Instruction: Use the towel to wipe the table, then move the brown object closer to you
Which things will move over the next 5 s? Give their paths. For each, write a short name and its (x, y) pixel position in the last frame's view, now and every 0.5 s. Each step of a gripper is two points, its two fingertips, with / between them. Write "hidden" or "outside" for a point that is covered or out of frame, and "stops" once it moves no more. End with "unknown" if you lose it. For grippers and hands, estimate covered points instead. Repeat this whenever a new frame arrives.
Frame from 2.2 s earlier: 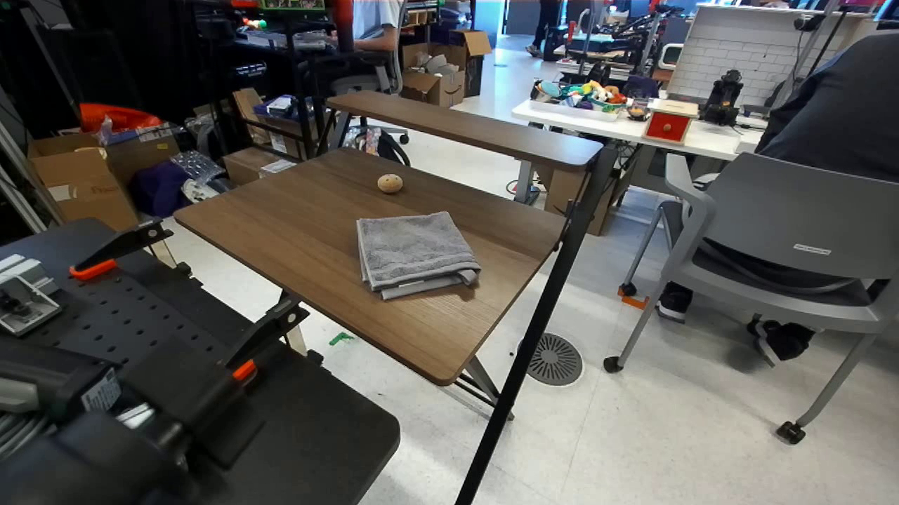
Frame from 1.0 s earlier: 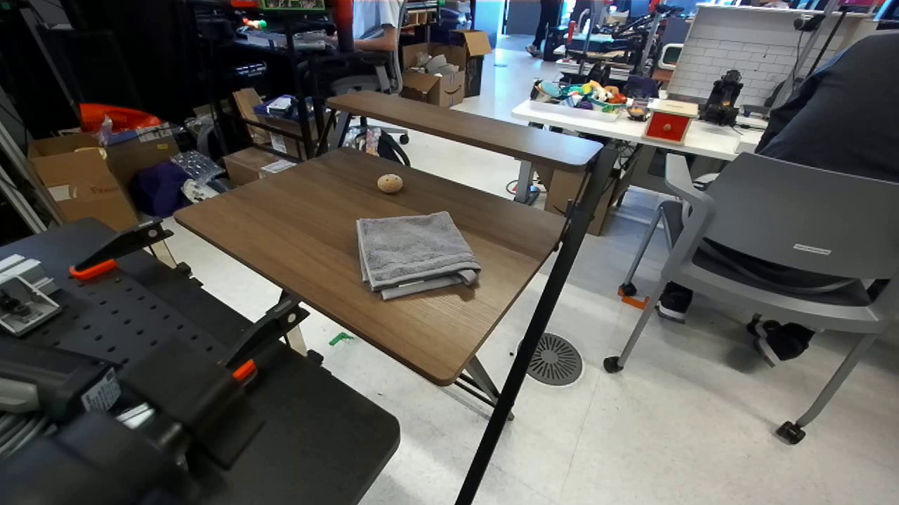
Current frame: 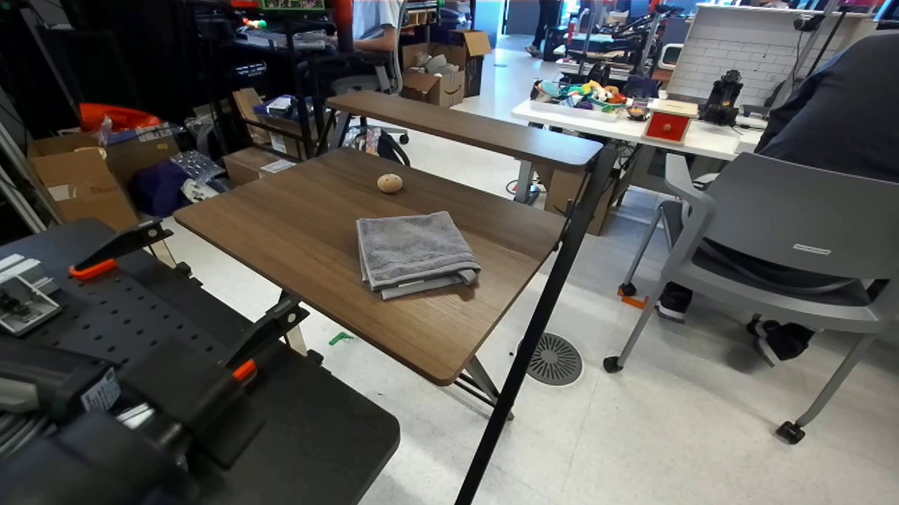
gray folded towel: (416, 254) (416, 254) (416, 254) (416, 254) (416, 254) (416, 254) (418, 255) (440, 260) (480, 248) (482, 233) (448, 230)
gripper: outside (283, 15)/(257, 8) (363, 141)/(351, 122) (392, 178)/(382, 154) (404, 208)/(404, 180) (405, 258)/(415, 230) (403, 268)/(414, 240) (422, 289)/(443, 261) (462, 272)/(493, 247) (461, 254)/(493, 230) (420, 245)/(447, 221)

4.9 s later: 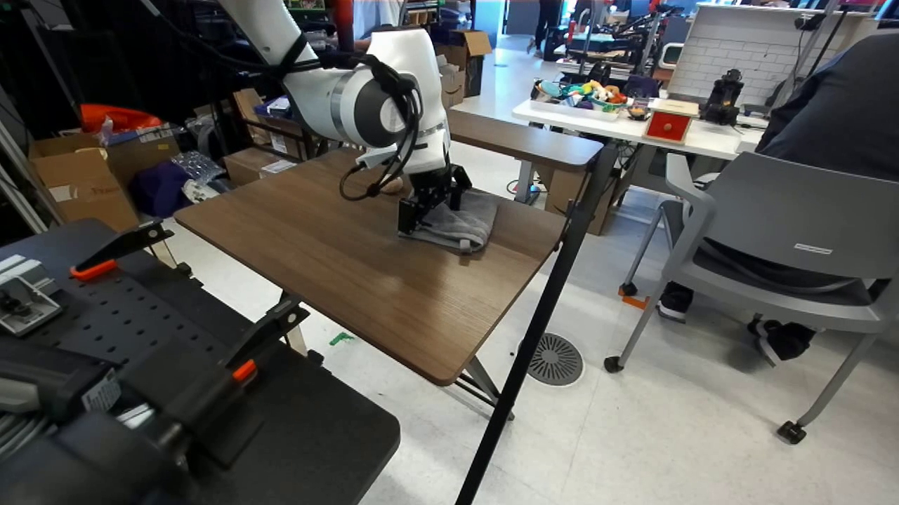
gray folded towel: (449, 219) (444, 259) (439, 299) (410, 302) (365, 279) (320, 257) (332, 251) (247, 233) (287, 228) (354, 227) (336, 210)
gripper: (427, 241)/(456, 218) (410, 284)/(437, 258) (416, 345)/(442, 314) (407, 329)/(427, 296) (304, 287)/(322, 256) (302, 287)/(320, 256) (320, 282)/(337, 253) (240, 260)/(252, 230) (275, 244)/(289, 212) (357, 257)/(375, 224) (317, 230)/(335, 200)

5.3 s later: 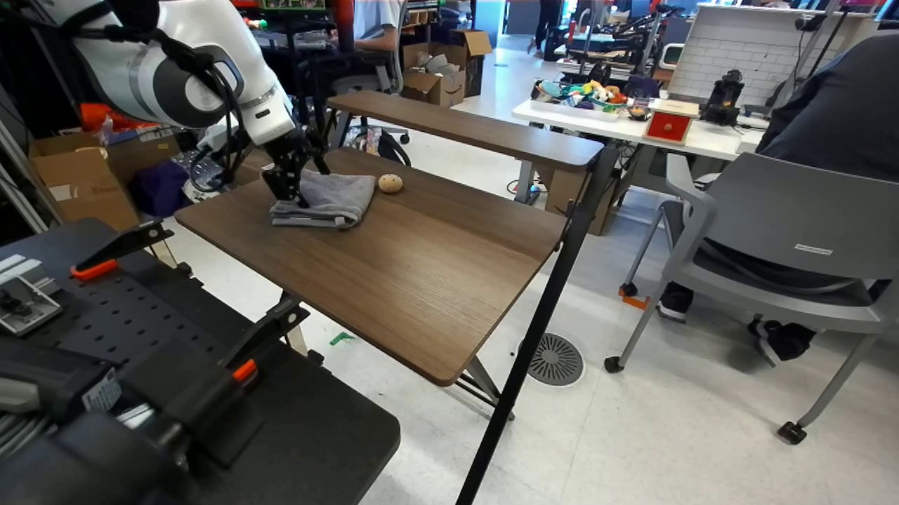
gray folded towel: (324, 199) (335, 205) (316, 203) (314, 198) (326, 194) (333, 203) (360, 225) (386, 246) (399, 248) (412, 250) (423, 252)
gripper: (306, 203)/(326, 173) (336, 222)/(360, 195) (308, 228)/(337, 206) (302, 213)/(339, 199) (321, 213)/(359, 204) (294, 213)/(330, 201) (326, 235)/(363, 222) (382, 275)/(422, 259) (416, 294)/(457, 273) (407, 237)/(437, 204) (414, 195)/(431, 161)

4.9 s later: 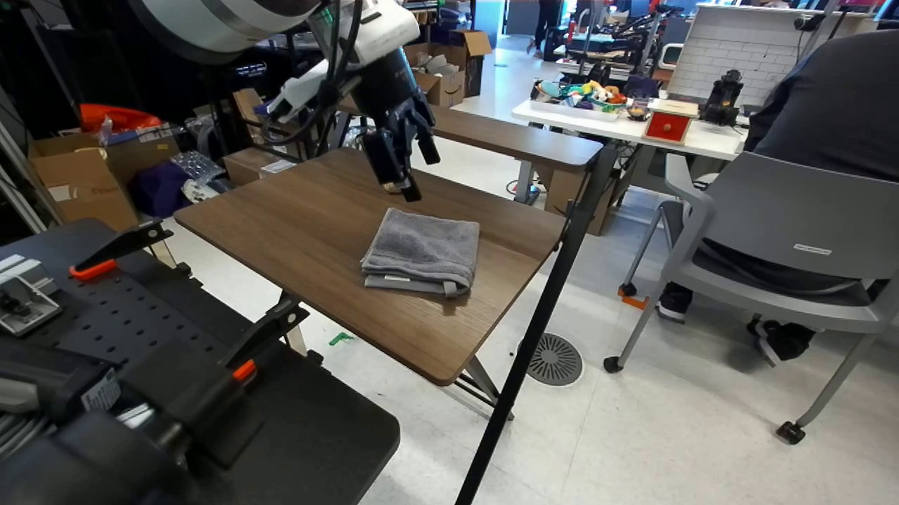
gripper: (416, 197)/(433, 163) (400, 197)/(405, 164) (377, 242)/(366, 210) (379, 246)/(366, 216) (354, 199)/(337, 166) (363, 185)/(345, 152) (378, 166)/(356, 138) (381, 170)/(355, 148) (403, 172)/(375, 156) (418, 183)/(391, 167) (419, 183)/(402, 172)

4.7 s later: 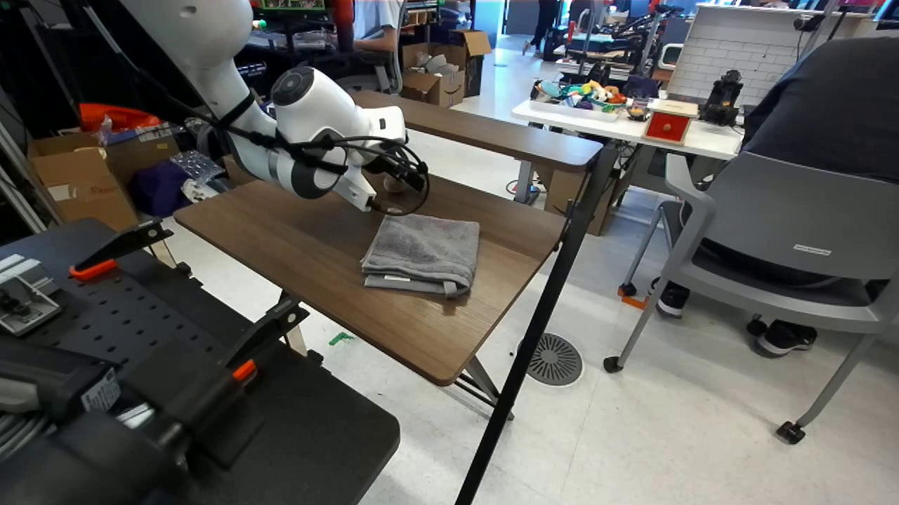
brown potato: (396, 182) (393, 182) (391, 183) (391, 184) (388, 184) (381, 183) (360, 175) (300, 138) (250, 156) (242, 187) (244, 213)
gripper: (420, 187)/(394, 171) (416, 179)/(404, 171) (411, 179)/(392, 166) (413, 185)/(388, 168) (403, 190)/(378, 172) (388, 184)/(374, 174) (366, 180)/(363, 178) (302, 137)/(299, 134) (245, 157)/(243, 154) (240, 187)/(237, 185) (257, 212)/(244, 198)

